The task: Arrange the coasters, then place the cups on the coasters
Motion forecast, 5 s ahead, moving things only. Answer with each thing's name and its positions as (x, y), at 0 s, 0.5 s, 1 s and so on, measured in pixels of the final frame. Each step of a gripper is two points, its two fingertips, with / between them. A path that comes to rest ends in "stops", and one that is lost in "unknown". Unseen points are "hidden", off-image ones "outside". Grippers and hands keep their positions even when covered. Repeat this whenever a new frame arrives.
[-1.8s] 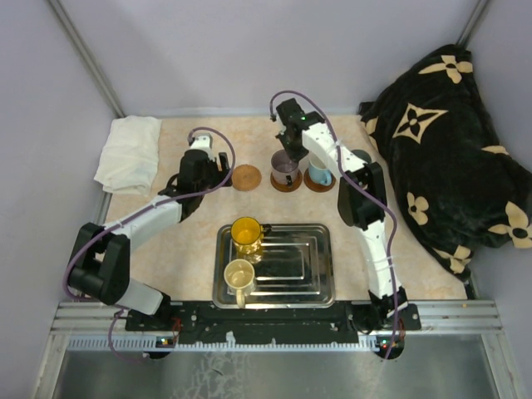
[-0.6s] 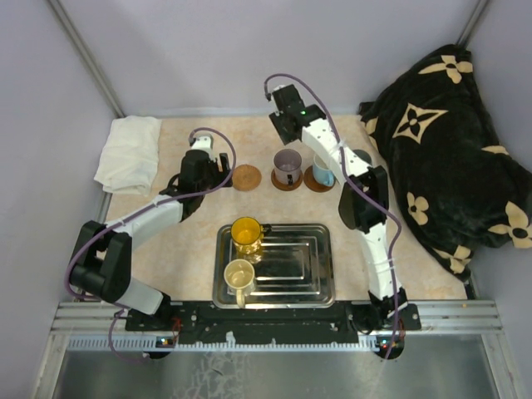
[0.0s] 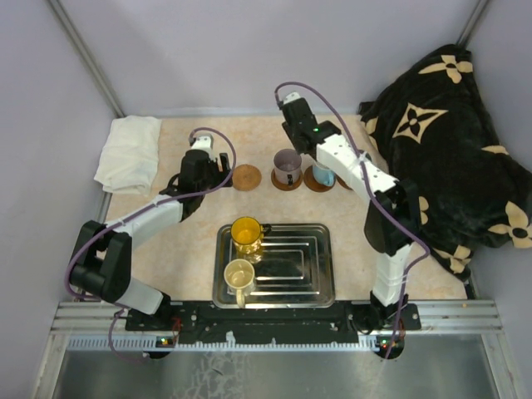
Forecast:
robot's right gripper: (305, 143)/(315, 138) (314, 148)/(319, 145) (312, 157)/(317, 155) (314, 165)/(319, 163) (315, 164)/(315, 164) (314, 164)/(315, 164) (314, 163)/(314, 163) (314, 164)/(315, 164) (315, 163)/(317, 162) (313, 161)/(320, 159) (309, 147)/(320, 142)

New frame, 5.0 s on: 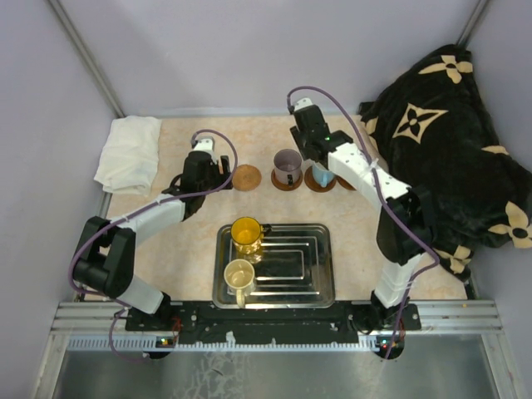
yellow glass mug: (248, 235) (248, 235) (248, 235) (248, 235) (248, 235) (247, 234) (245, 225) (243, 202) (241, 173) (243, 163) (244, 170)
cream mug: (239, 278) (239, 278) (239, 278) (239, 278) (239, 278) (239, 278) (239, 271) (239, 266) stops
robot's left gripper: (209, 176)/(231, 175) (204, 173)/(226, 172) (198, 177)/(220, 174) (181, 180)/(204, 173) (175, 181)/(198, 173) (172, 185)/(195, 176) (172, 185)/(196, 177) (175, 186)/(198, 178) (180, 188)/(203, 181) (185, 186)/(208, 180) (187, 187)/(210, 181)
robot's right gripper: (310, 149)/(321, 143) (289, 170)/(298, 164) (260, 204)/(265, 195) (251, 215)/(255, 205) (246, 226)/(250, 217) (247, 227)/(248, 225) (250, 217)/(251, 216) (245, 185)/(246, 185) (238, 151)/(240, 151) (255, 156)/(256, 155) (255, 166)/(256, 165)

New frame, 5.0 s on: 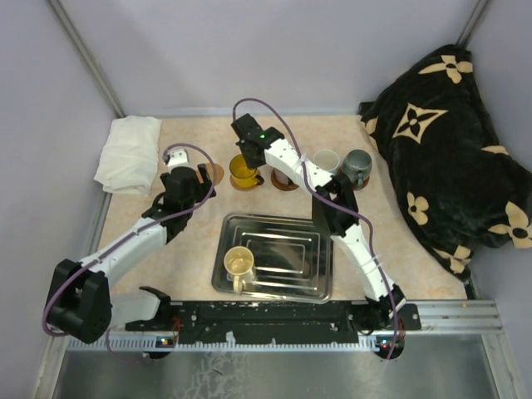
robot's left gripper: (187, 187)/(210, 181) (187, 187)/(210, 181) (187, 187)/(210, 181) (187, 187)/(211, 182) (188, 187)/(211, 182) (192, 207)/(214, 204) (208, 232)/(226, 232) (223, 255)/(242, 256) (223, 253)/(239, 252) (229, 258)/(233, 257) (229, 257)/(229, 257)
robot's right gripper: (255, 166)/(256, 165) (253, 165)/(255, 164) (250, 162)/(256, 160) (248, 161)/(260, 156) (245, 138)/(259, 132) (282, 160)/(287, 158) (291, 196)/(293, 196) (283, 199)/(284, 198) (278, 202)/(279, 201) (276, 200)/(277, 200) (277, 209)/(277, 208)

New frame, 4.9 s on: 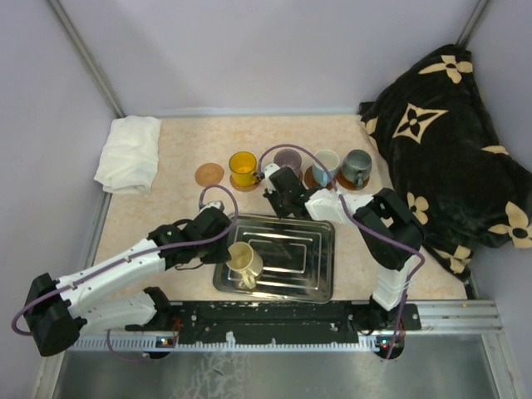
cream mug: (244, 262) (240, 247) (230, 234) (214, 218) (204, 196) (199, 175) (200, 167) (201, 163) (202, 165) stops
robot's left gripper: (229, 258)/(229, 258) (225, 251)/(225, 251) (213, 231)/(213, 231) (199, 219)/(199, 219) (190, 199)/(190, 199) (185, 174)/(185, 174) (188, 162)/(188, 162) (189, 158)/(189, 158) (190, 158)/(190, 158) (191, 162)/(191, 162) (193, 162)/(193, 162)
robot's right gripper: (277, 209)/(277, 208) (276, 210)/(276, 209) (272, 212)/(272, 212) (269, 214)/(269, 214) (267, 207)/(268, 207) (270, 201)/(271, 201) (278, 178)/(278, 177) (290, 157)/(291, 157) stops

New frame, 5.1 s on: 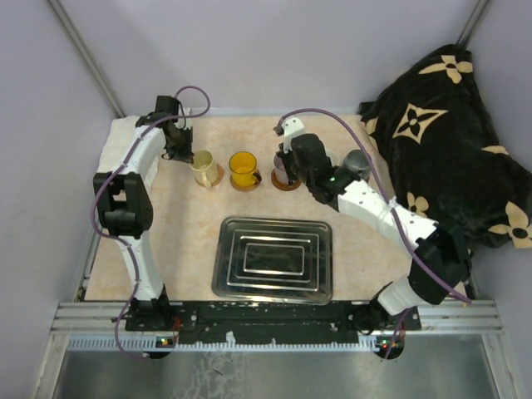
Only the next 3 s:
robot's left gripper: (192, 162)/(192, 162) (191, 160)/(198, 160) (184, 156)/(203, 154) (169, 143)/(195, 139) (155, 161)/(183, 154) (140, 175)/(168, 165) (132, 180)/(160, 168)
robot's right gripper: (288, 159)/(289, 159) (286, 162)/(287, 161) (285, 163)/(285, 162) (309, 150)/(313, 149) (372, 140)/(390, 143) (395, 141)/(428, 152) (417, 143)/(448, 158)

